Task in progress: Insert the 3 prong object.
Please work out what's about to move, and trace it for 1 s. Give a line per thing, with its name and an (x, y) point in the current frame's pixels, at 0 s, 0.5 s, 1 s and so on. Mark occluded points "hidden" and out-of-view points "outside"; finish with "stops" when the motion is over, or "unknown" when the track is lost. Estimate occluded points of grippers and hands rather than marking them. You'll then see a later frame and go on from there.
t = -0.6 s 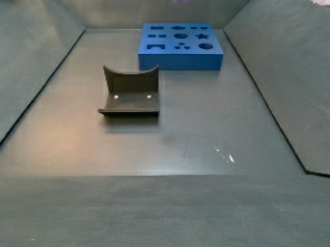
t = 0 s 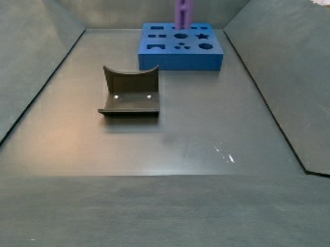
purple three-prong peg: (184, 13) (184, 20) (183, 23)

